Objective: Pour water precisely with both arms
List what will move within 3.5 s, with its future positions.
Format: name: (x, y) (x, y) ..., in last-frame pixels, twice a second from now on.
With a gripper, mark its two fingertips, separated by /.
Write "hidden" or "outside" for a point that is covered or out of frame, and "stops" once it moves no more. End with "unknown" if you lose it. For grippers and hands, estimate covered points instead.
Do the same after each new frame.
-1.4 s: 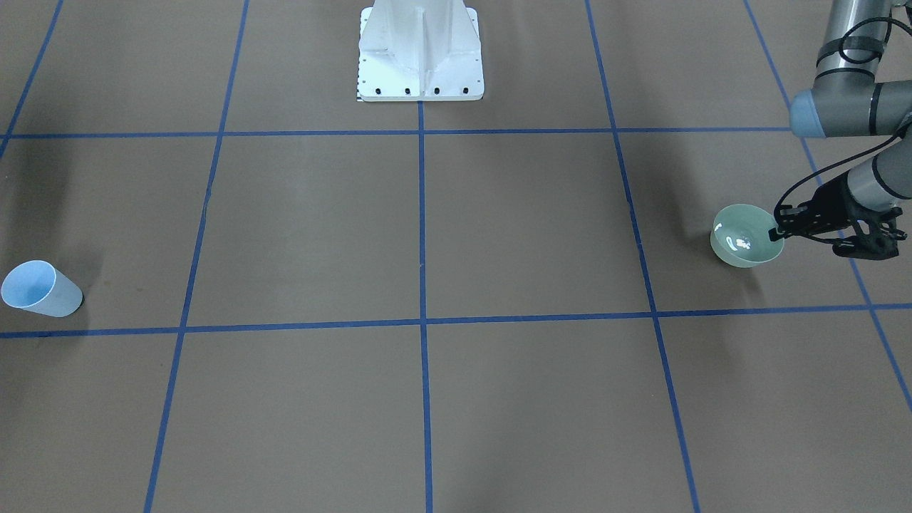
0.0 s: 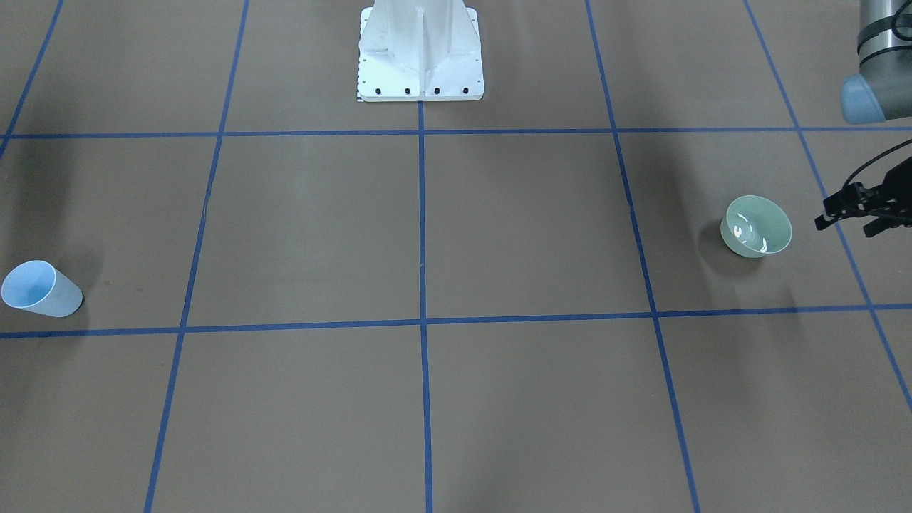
robot's left gripper: (877, 234)/(830, 226) outside/(903, 218) outside outside outside outside outside outside

